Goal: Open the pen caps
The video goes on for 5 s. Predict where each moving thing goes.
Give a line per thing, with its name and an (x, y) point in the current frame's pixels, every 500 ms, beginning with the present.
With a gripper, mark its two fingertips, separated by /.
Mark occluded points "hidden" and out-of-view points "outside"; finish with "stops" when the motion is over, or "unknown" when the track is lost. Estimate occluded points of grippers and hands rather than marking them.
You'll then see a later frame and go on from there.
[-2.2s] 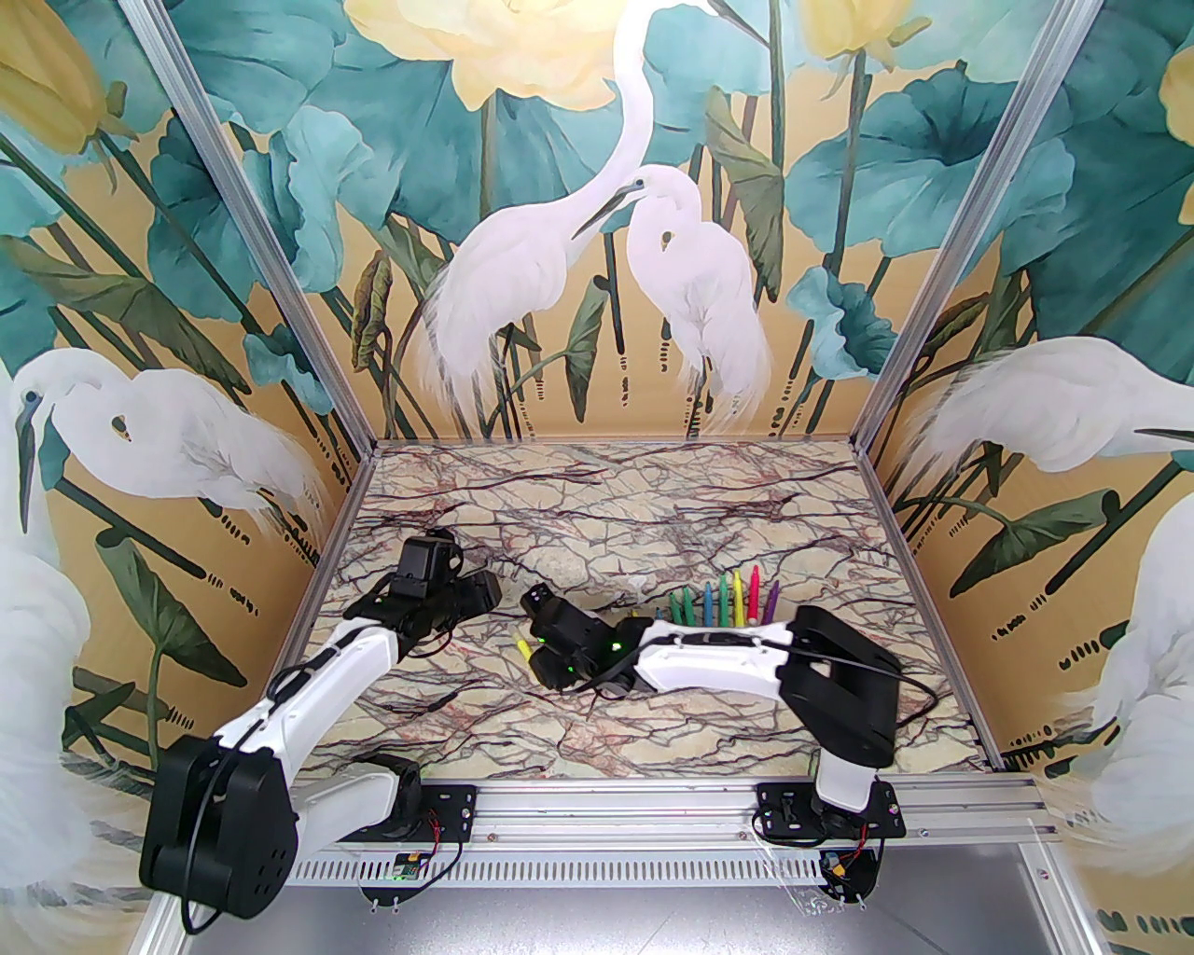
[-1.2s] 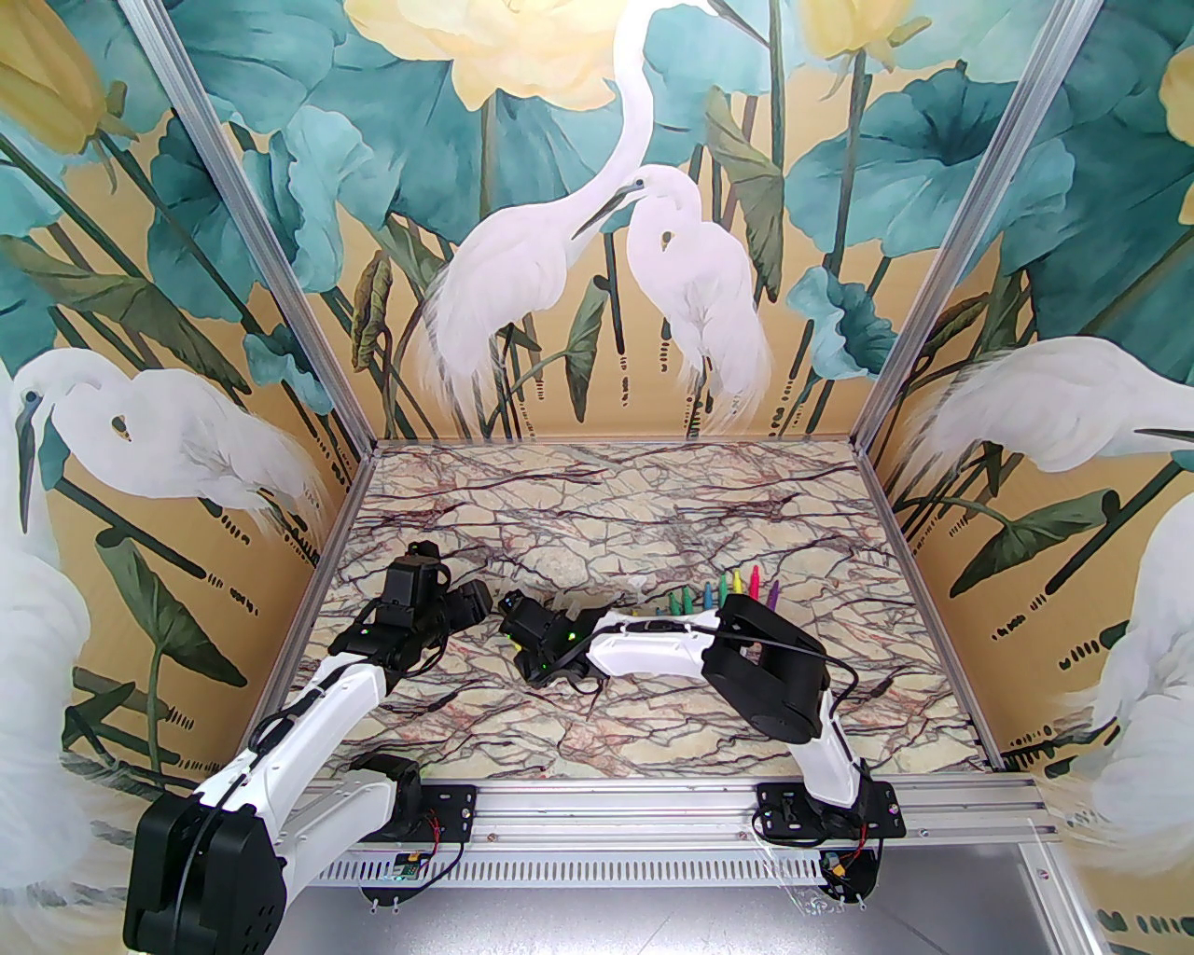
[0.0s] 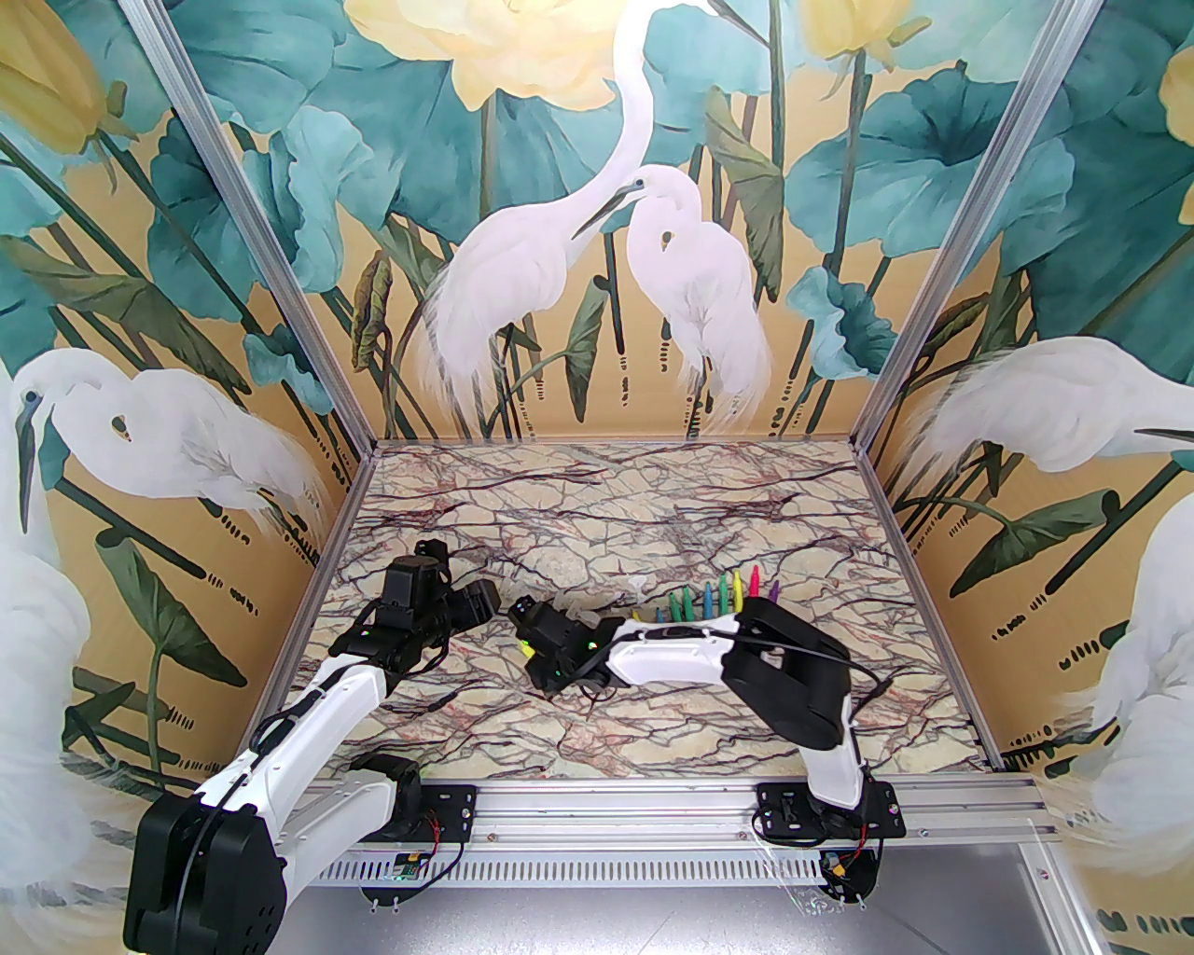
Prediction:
yellow highlighter pen: (535, 660) (550, 647) (560, 638) (565, 632) (567, 632) (571, 632) (574, 631) (577, 630) (587, 635) (616, 652) (634, 637)
clear pen cap: (519, 638) (534, 623) (543, 610) (550, 604) (554, 604) (558, 603) (563, 601) (566, 600) (568, 591) (563, 561) hidden
left gripper: (498, 606)/(491, 584) (515, 601)/(507, 580) (543, 599)/(537, 576) (554, 599)/(550, 578) (558, 603)/(556, 584) (561, 603)/(559, 587) (564, 603)/(562, 590) (566, 603)/(564, 591) (568, 595)/(566, 584) (566, 566)/(564, 555) (568, 569)/(566, 560)
right gripper: (532, 668)/(541, 660) (549, 657)/(558, 649) (558, 649)/(567, 642) (563, 643)/(573, 636) (563, 643)/(575, 636) (566, 643)/(577, 636) (568, 643)/(579, 636) (570, 644)/(581, 636) (581, 649)/(592, 642) (610, 663)/(621, 656) (627, 651)/(638, 643)

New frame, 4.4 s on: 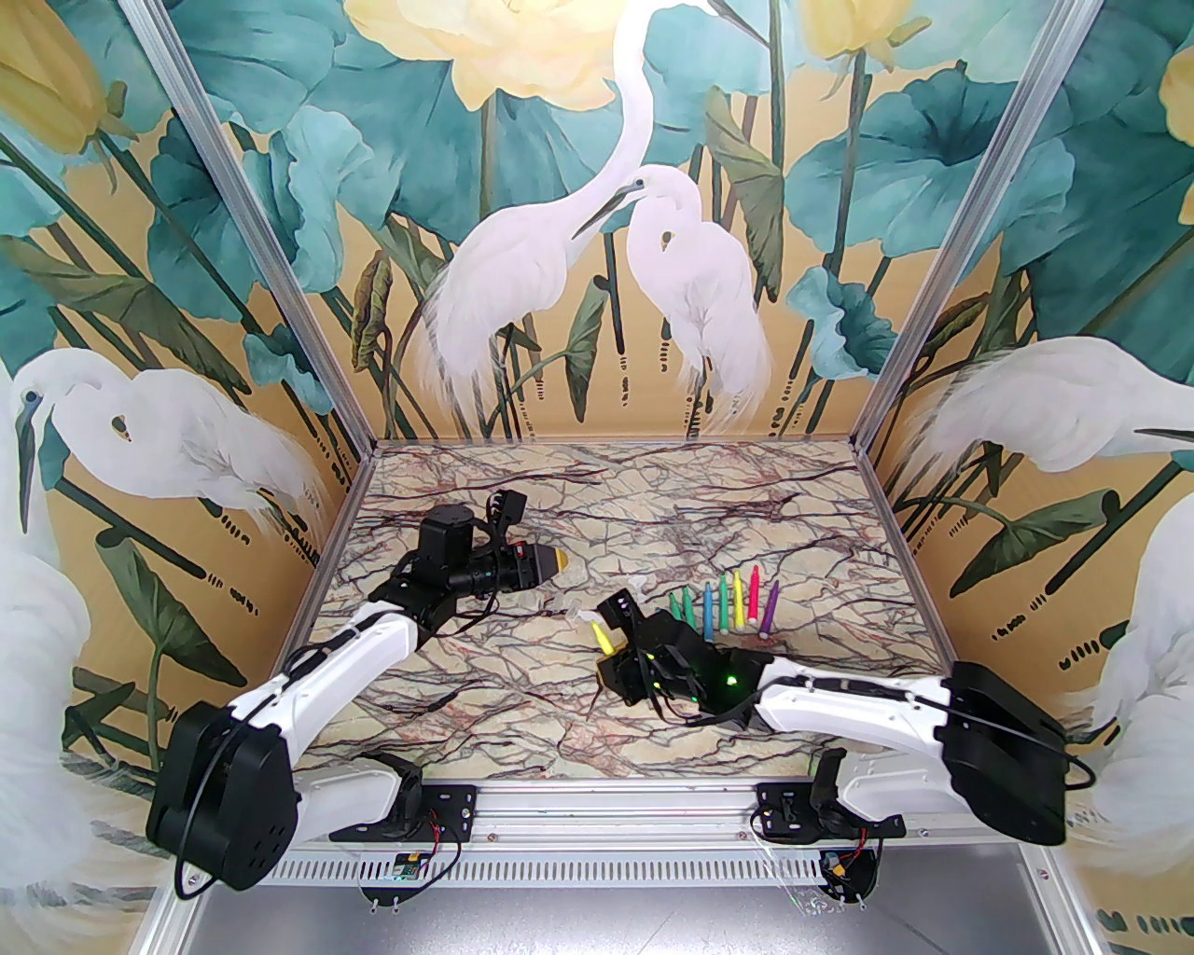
yellow highlighter pen: (612, 655) (631, 640) (638, 632) (632, 634) hidden hidden hidden (627, 649) stops
clear pen cap: (563, 561) hidden hidden hidden hidden hidden hidden (575, 615) stops
left gripper: (565, 565)/(563, 554) (568, 569)/(566, 559) (576, 579)/(574, 570) (588, 594)/(586, 584) (594, 599)/(592, 590) (593, 605)/(592, 595) (593, 607)/(596, 593) (595, 600)/(597, 582) (568, 580)/(570, 559) (507, 569)/(507, 549) (489, 567)/(487, 547)
right gripper: (606, 666)/(618, 658) (624, 653)/(635, 646) (631, 646)/(643, 639) (625, 648)/(636, 643) (620, 650)/(631, 647) (619, 653)/(631, 649) (615, 650)/(634, 644) (621, 631)/(641, 622) (661, 597)/(675, 580) (709, 560)/(720, 541) (728, 555)/(739, 537)

